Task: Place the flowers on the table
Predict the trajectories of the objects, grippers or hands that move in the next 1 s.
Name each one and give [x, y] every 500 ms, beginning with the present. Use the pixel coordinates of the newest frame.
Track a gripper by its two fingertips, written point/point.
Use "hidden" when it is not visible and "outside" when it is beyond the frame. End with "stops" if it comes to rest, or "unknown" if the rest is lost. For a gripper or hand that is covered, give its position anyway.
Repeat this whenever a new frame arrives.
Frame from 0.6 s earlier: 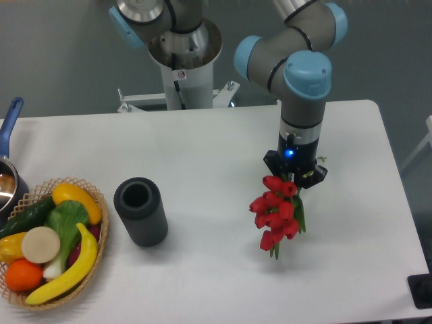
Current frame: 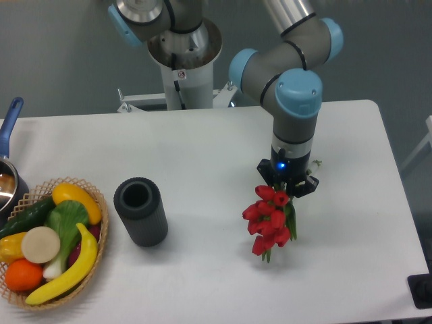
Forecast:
red tulip bouquet: [275, 213] [265, 218] [251, 216]
black robot gripper: [281, 194]/[292, 198] [270, 199]/[291, 208] [269, 192]/[305, 206]

